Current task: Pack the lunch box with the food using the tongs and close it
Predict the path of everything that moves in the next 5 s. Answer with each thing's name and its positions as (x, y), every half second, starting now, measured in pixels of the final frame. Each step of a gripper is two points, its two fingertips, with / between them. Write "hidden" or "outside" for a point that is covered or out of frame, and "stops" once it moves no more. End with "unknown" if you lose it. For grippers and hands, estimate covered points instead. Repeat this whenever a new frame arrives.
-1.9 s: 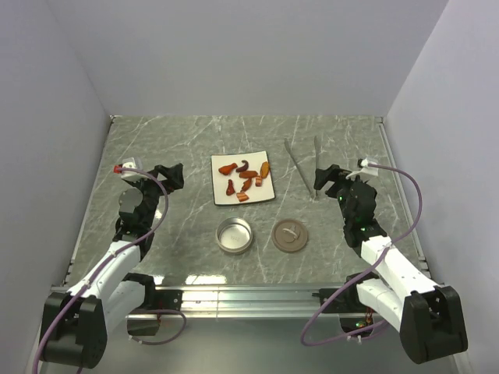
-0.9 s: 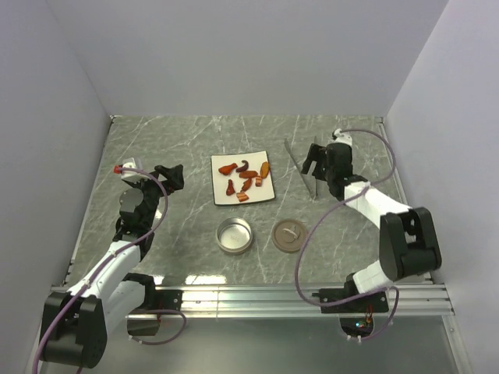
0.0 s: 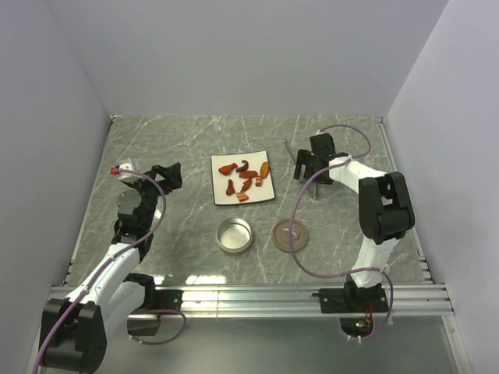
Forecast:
metal tongs: (307, 167) (307, 167) (307, 166) (306, 165) (306, 165) (306, 165) (304, 164) (307, 168) (301, 172) (295, 174) (288, 181)
robot's right gripper: (297, 178)/(318, 182) (298, 178)/(317, 180) (301, 181)/(316, 182) (300, 171)/(316, 173) (294, 172)/(317, 174) (296, 171)/(317, 173) (297, 175)/(312, 176) (301, 176)/(313, 177) (297, 176)/(309, 177) (293, 184)/(306, 183) (285, 189)/(297, 188)

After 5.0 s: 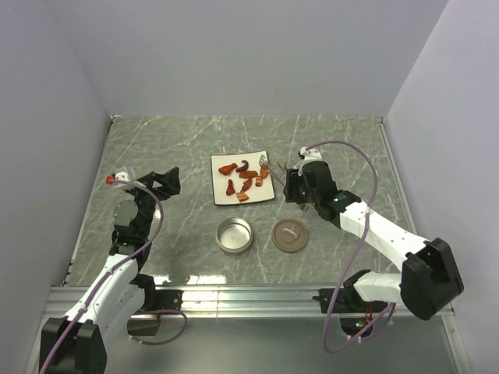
metal tongs: (287, 182) (282, 183) (281, 183) (283, 181) (282, 184) (266, 209) (262, 225) (264, 233) (264, 234) (257, 217) (251, 208)
orange chicken wing: (264, 169) (264, 169) (269, 167) (274, 163) (270, 165) (245, 188) (236, 211) (233, 228) (232, 237) stops
robot's right gripper: (284, 191)/(296, 189) (279, 192)/(291, 190) (279, 192)/(287, 191) (284, 190)/(290, 189) (284, 191)/(290, 190) (270, 223)/(276, 220) (270, 245)/(275, 242) (271, 251)/(279, 246) (271, 250)/(280, 244) (258, 229)/(270, 223) (253, 217)/(265, 212)

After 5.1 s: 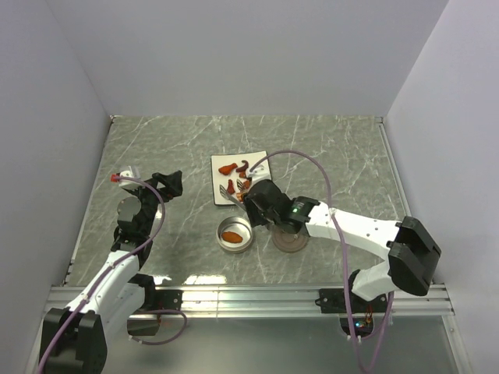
metal tongs: (249, 206) (244, 204) (244, 202) (250, 198) (257, 194) (252, 199) (248, 203) (246, 203) (244, 202) (247, 202) (248, 203)
robot's right gripper: (249, 215)/(261, 209) (246, 214)/(257, 208) (247, 211)/(254, 208) (251, 202)/(257, 199) (260, 203)/(265, 201) (255, 212)/(264, 207) (249, 213)/(259, 208) (246, 213)/(256, 208) (247, 211)/(252, 208) (252, 201)/(257, 198) (249, 211)/(259, 206)

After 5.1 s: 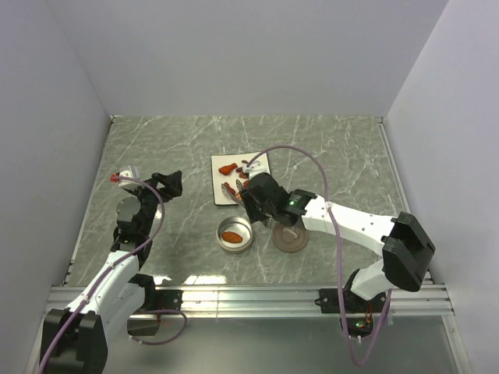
metal tongs: (249, 203) (248, 204) (249, 204) (252, 202) (251, 205) (247, 210) (244, 212) (244, 209) (246, 205) (249, 209) (254, 229)
small dark red drumstick: (229, 189) (230, 190) (231, 192) (230, 195) (227, 194) (226, 194) (226, 194) (227, 193) (230, 190) (229, 191) (229, 208)
robot's right gripper: (249, 212)/(259, 207) (251, 215)/(256, 213) (253, 213)/(258, 211) (254, 210)/(260, 208) (252, 213)/(262, 209) (248, 220)/(258, 215) (244, 222)/(254, 216) (246, 221)/(253, 217) (248, 215)/(254, 211) (252, 211)/(259, 208) (260, 242)/(266, 238)

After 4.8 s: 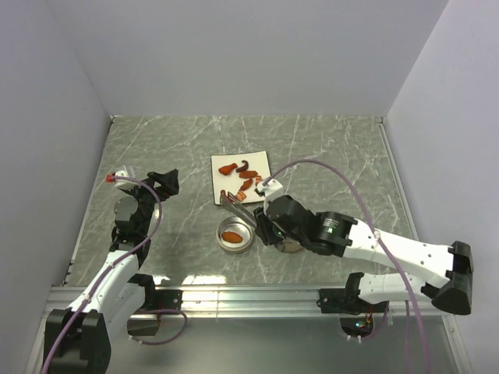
metal tongs: (250, 217) (259, 244) (260, 245) (265, 228) (270, 210) (269, 201) (267, 199) (266, 199) (268, 201) (264, 227) (264, 241)
small dark red drumstick: (227, 197) (232, 221) (242, 239) stops
pork belly cube: (258, 181) (258, 181) (258, 181) (258, 181) (258, 181) (258, 181) (258, 181) (258, 181) (258, 182) (242, 207) (241, 222)
robot's right gripper: (257, 230)/(263, 226) (264, 255)/(270, 251) (264, 257)/(274, 251) (268, 244)/(279, 238) (267, 216)/(279, 212) (269, 209)/(280, 205) (269, 205)/(279, 202) (270, 205)/(276, 203) (271, 203)/(276, 201) (266, 238)/(271, 235) (268, 252)/(273, 249)

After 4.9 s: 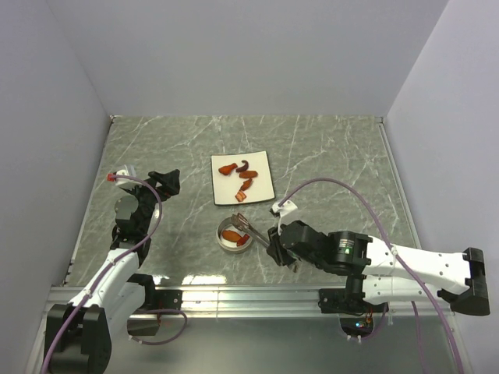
metal tongs: (264, 241) (265, 244) (267, 233) (262, 220) (257, 206) (253, 200) stops
pork belly cube: (240, 221) (245, 229) stops
robot's right gripper: (268, 250)/(273, 247) (268, 254)/(277, 249) (268, 245)/(279, 239) (267, 221)/(279, 217) (260, 211)/(272, 207) (253, 209)/(264, 206) (257, 206)/(268, 203) (256, 204)/(267, 201) (257, 207)/(267, 203) (255, 210)/(264, 207) (256, 210)/(262, 207)

